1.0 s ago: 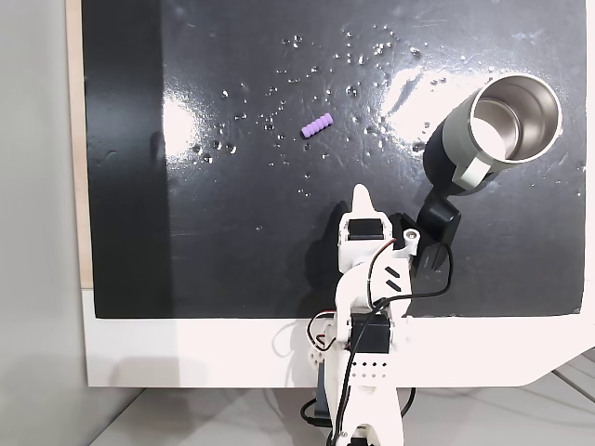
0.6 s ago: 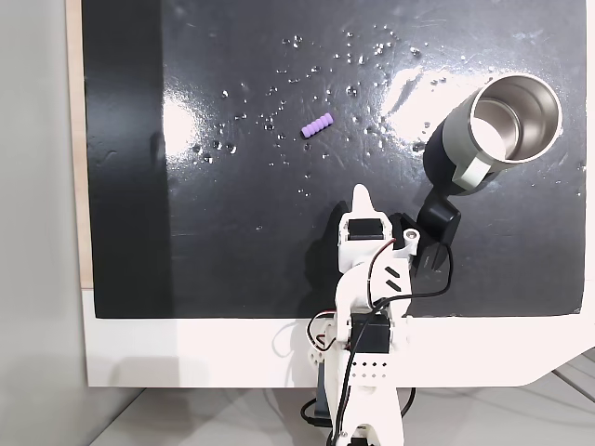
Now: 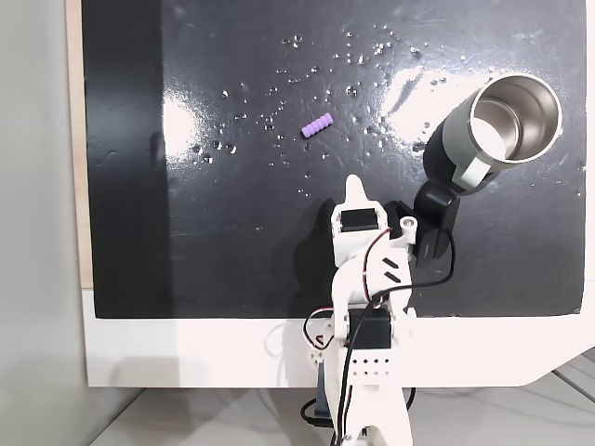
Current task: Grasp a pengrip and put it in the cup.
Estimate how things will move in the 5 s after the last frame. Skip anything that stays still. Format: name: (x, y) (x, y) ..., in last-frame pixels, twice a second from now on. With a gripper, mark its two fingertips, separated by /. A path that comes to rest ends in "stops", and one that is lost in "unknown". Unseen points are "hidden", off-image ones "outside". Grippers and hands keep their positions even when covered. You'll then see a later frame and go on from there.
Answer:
purple ribbed pen grip: (317, 125) (317, 125) (317, 125) hidden hidden hidden hidden (405, 125) (509, 137) (519, 121) (501, 115)
gripper: (358, 184)/(358, 184) (350, 145)/(350, 142) (347, 131)/(346, 110) (328, 131)/(326, 110) (324, 131)/(322, 112) (321, 130)/(321, 129) (330, 127)/(330, 126) (422, 130)/(422, 129) (516, 141)/(517, 140) (530, 126)/(530, 125) (531, 123)/(550, 94)

